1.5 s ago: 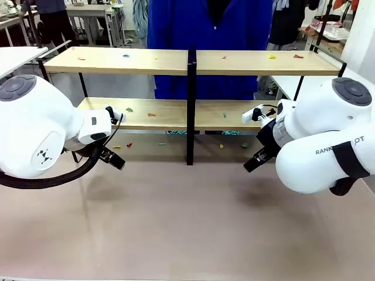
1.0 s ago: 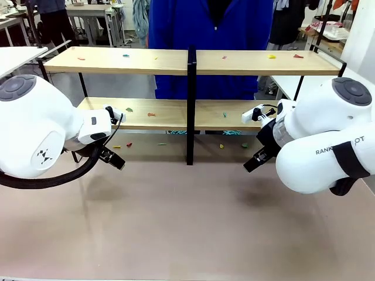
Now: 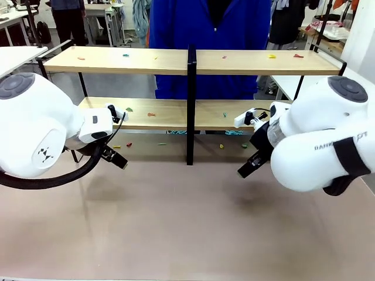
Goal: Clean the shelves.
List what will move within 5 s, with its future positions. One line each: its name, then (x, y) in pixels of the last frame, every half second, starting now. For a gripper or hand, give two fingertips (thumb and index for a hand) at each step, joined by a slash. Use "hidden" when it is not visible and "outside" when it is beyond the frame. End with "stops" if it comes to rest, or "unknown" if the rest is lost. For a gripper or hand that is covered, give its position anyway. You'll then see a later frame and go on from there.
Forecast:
turquoise microfiber duster: (190, 130) (194, 119) (198, 107) (208, 83) (204, 24) (190, 0) hidden hidden hidden (164, 0) (153, 0)
human hand: outside outside outside (191, 66)/(185, 75) (198, 29)/(189, 32) (196, 1)/(191, 6) outside (179, 0)/(175, 0) (182, 0)/(176, 0) (186, 0)/(177, 0) (187, 2)/(179, 0)
robot's left gripper: (124, 167)/(104, 154) (97, 99)/(75, 89) (38, 51)/(13, 39) (36, 60)/(11, 44) (42, 65)/(18, 49) (43, 65)/(18, 49) (43, 65)/(18, 49) (43, 65)/(18, 49) (43, 65)/(18, 49) (59, 44)/(49, 48) (71, 14)/(69, 35)
robot's right gripper: (257, 160)/(238, 174) (294, 107)/(276, 118) (356, 68)/(334, 82) (371, 61)/(348, 77) outside/(352, 73) outside/(373, 53) outside outside stops

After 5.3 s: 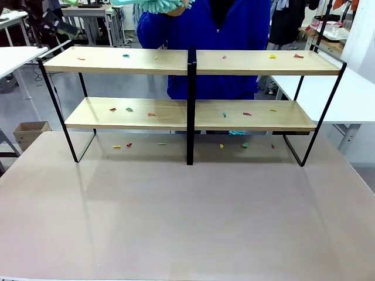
turquoise microfiber duster: (151, 0) (153, 0) (155, 0) (158, 0) (161, 0) (158, 4) hidden hidden hidden hidden hidden
human hand: (187, 2)/(179, 1) (188, 2)/(180, 1) (189, 2)/(181, 2) (192, 2)/(183, 2) (193, 2)/(185, 2) (207, 24)/(203, 31) outside outside outside outside outside
robot's left gripper: (78, 1)/(79, 32) outside/(119, 12) outside/(151, 12) outside/(158, 7) (159, 3)/(159, 4) (159, 5)/(158, 10) (30, 10)/(32, 16) outside outside outside outside

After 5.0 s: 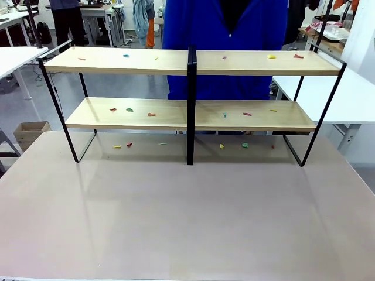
turquoise microfiber duster: hidden hidden hidden (88, 140) (108, 134) (115, 131) (122, 127) (111, 125) (88, 125) (64, 124) (77, 117)
turquoise microfiber duster: hidden hidden hidden (210, 29) (222, 38) (252, 39) (281, 40) (296, 35) (300, 25) (305, 15) (251, 102)
pink paper scrap: (224, 57) (224, 57) (224, 57) (224, 57) hidden hidden hidden hidden hidden (320, 156) (320, 156)
yellow paper scrap: (272, 56) (272, 56) (272, 56) (272, 56) (272, 56) hidden hidden hidden hidden (298, 152) (298, 152)
red paper scrap: (112, 109) (112, 109) (112, 109) (112, 109) (112, 109) (112, 109) (112, 109) (101, 119) (83, 136) (65, 152) (61, 155)
orange paper scrap: (151, 115) hidden hidden hidden hidden hidden hidden hidden hidden (60, 150) (60, 150)
human hand: outside outside outside outside (225, 16)/(218, 21) (246, 20)/(241, 26) (267, 23)/(263, 31) (274, 23)/(270, 32) (272, 21)/(267, 31) (270, 19)/(264, 30) (227, 81)/(222, 87)
robot's left gripper: outside outside outside (46, 163)/(45, 164) (82, 148)/(80, 149) (104, 145)/(101, 146) (116, 142)/(112, 143) (99, 145)/(95, 146) (59, 146)/(54, 147) (54, 147)/(48, 148) (71, 138)/(66, 138)

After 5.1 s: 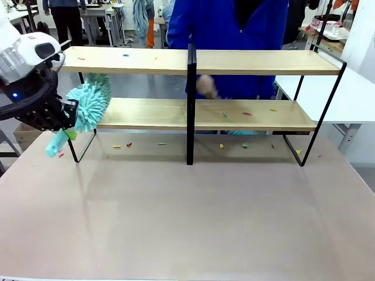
turquoise microfiber duster: (81, 115) (85, 121) (0, 59) (0, 15) (0, 21) (5, 37) (30, 89) (73, 173) (35, 137) (47, 124) (76, 126)
turquoise microfiber duster: (237, 124) hidden hidden hidden hidden (173, 118) (163, 97) (172, 111) (175, 121) (161, 122) (143, 122)
human hand: (217, 96)/(212, 102) outside outside outside outside (169, 104)/(164, 109) outside (172, 87)/(166, 91) (174, 92)/(168, 95) (165, 92)/(158, 96) (153, 92)/(145, 95)
robot's left gripper: (74, 138)/(69, 138) (51, 144)/(50, 144) outside outside outside outside outside (2, 211)/(6, 209) outside outside outside

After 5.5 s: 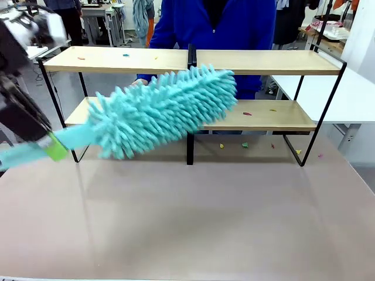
turquoise microfiber duster: (105, 128) (128, 157) (182, 187) (189, 184) (196, 182) (204, 179) (210, 172) (217, 166) (231, 161) (249, 160) (261, 159)
turquoise microfiber duster: (126, 122) (110, 123) (94, 119) hidden hidden hidden hidden hidden hidden (208, 77) (195, 9)
human hand: (141, 91)/(132, 95) (130, 97)/(124, 99) outside outside outside outside outside outside outside outside (180, 22)/(186, 34)
robot's left gripper: (59, 155)/(60, 153) (77, 183)/(77, 180) (142, 207)/(140, 204) (185, 188)/(180, 186) (185, 189)/(181, 188) (197, 202)/(192, 201) (212, 183)/(207, 183) (217, 182)/(212, 182) (233, 180)/(229, 180) (251, 181)/(247, 181) (257, 180)/(253, 179)

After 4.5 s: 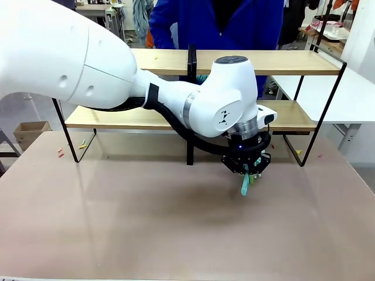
turquoise microfiber duster: (249, 160) (261, 159) (262, 158) (260, 160) (258, 164) (259, 170) (260, 185) (267, 194) (267, 168) (253, 154) (233, 151)
turquoise microfiber duster: (208, 77) (195, 9) (173, 28) (144, 32) (111, 25) (86, 11) (121, 1) (179, 64) hidden hidden hidden
small yellow paper scrap: (156, 58) (156, 58) hidden hidden hidden (60, 141) stops
red paper scrap: hidden (183, 12) hidden hidden hidden hidden (73, 140) stops
green paper scrap: hidden hidden hidden hidden hidden hidden (317, 190) (325, 202) (328, 207) stops
small red paper scrap: (272, 146) hidden hidden hidden hidden hidden (326, 195) hidden (327, 200) stops
human hand: outside (180, 22)/(186, 34) (175, 16)/(170, 22) (156, 13)/(151, 19) (129, 11)/(129, 20) (113, 7)/(114, 16) (124, 6)/(124, 15) (156, 61)/(153, 67) outside outside outside
robot's left gripper: (251, 181)/(247, 181) (257, 180)/(253, 179) (258, 180)/(254, 179) (255, 179)/(251, 178) (246, 183)/(242, 181) (242, 188)/(239, 187) (234, 195)/(231, 193) (231, 210)/(229, 207) (238, 187)/(235, 185) (217, 189)/(215, 186) (228, 185)/(225, 182)

